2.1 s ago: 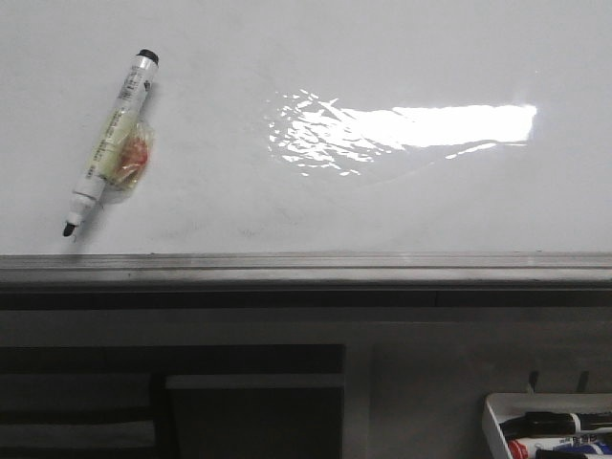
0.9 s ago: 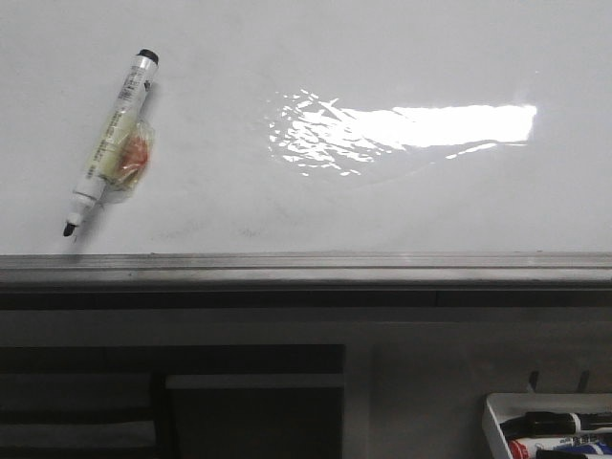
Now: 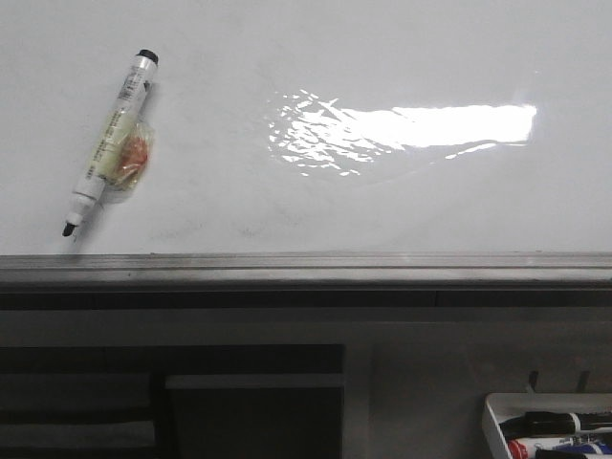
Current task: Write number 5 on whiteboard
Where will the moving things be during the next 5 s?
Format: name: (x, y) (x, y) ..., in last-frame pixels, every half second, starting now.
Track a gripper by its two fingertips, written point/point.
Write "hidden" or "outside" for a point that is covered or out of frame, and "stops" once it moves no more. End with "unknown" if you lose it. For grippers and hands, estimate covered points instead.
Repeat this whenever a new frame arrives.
white marker with taped red magnet: (116, 142) (116, 142) (116, 142) (116, 142) (116, 142) (116, 142) (116, 142) (132, 144) (180, 132) (220, 109) (220, 113)
left gripper: outside outside outside outside outside outside (143, 206)/(91, 167) (146, 203)/(103, 172) (159, 198)/(134, 167) (188, 181)/(172, 132) (192, 185)/(167, 117)
right gripper: outside outside outside outside outside outside outside outside outside (367, 124)/(418, 118) (289, 112)/(339, 113)

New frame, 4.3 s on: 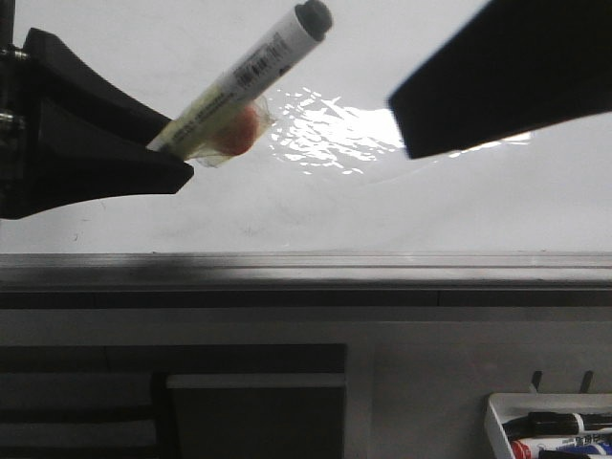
white marker with taped red magnet: (220, 107) (220, 112) (220, 116) (231, 73) (251, 15) (261, 41) (267, 58) (257, 39) (246, 19) (258, 6) (227, 26)
left gripper: (186, 180)/(174, 139) (191, 183)/(169, 123) (195, 187)/(164, 107) (154, 163)/(107, 75) (88, 123)/(25, 41) (84, 124)/(19, 44) (80, 124)/(15, 46) (80, 124)/(15, 46) (80, 124)/(15, 46) (80, 124)/(15, 46) (129, 152)/(72, 63)
right gripper: (398, 129)/(449, 120) (320, 117)/(370, 115) (243, 105)/(291, 110) (196, 98)/(244, 107) outside outside (256, 36)/(293, 46) outside outside outside (212, 0)/(251, 2)

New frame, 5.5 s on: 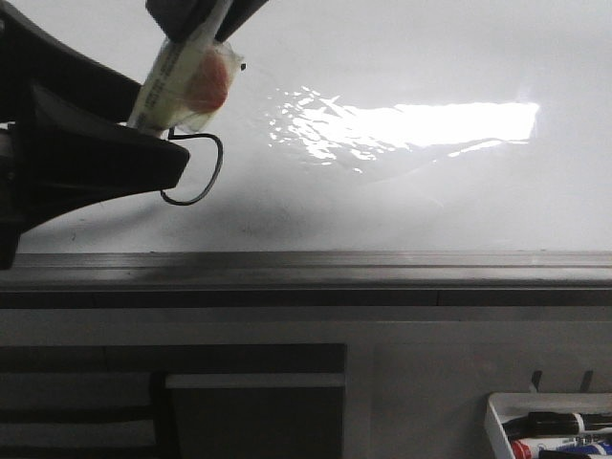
white marker with taped red magnet: (184, 75) (184, 69) (135, 82) (87, 95) (59, 104) stops
left gripper: (184, 168)/(143, 105) (180, 151)/(145, 109) (142, 156)/(116, 94) (104, 161)/(86, 78) (69, 137)/(48, 49) (38, 69)/(0, 0) outside outside outside outside outside

